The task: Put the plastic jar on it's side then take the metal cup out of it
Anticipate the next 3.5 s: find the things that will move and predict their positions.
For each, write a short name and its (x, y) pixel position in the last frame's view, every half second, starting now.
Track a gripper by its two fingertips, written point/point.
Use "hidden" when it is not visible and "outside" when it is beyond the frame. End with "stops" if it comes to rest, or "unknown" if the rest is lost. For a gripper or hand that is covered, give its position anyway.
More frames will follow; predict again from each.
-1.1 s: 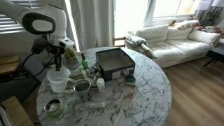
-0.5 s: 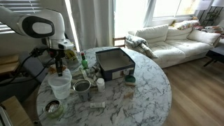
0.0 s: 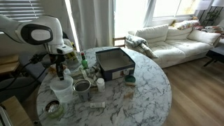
translucent plastic jar: (63, 89) (63, 91) (65, 89) (67, 85) stops
gripper: (63, 80)/(63, 80) (63, 83)/(63, 82) (66, 80)/(66, 80) (68, 78)/(68, 77) (67, 71)/(66, 67) (62, 59)/(54, 53) (63, 53)/(50, 48) (66, 47)/(53, 43)

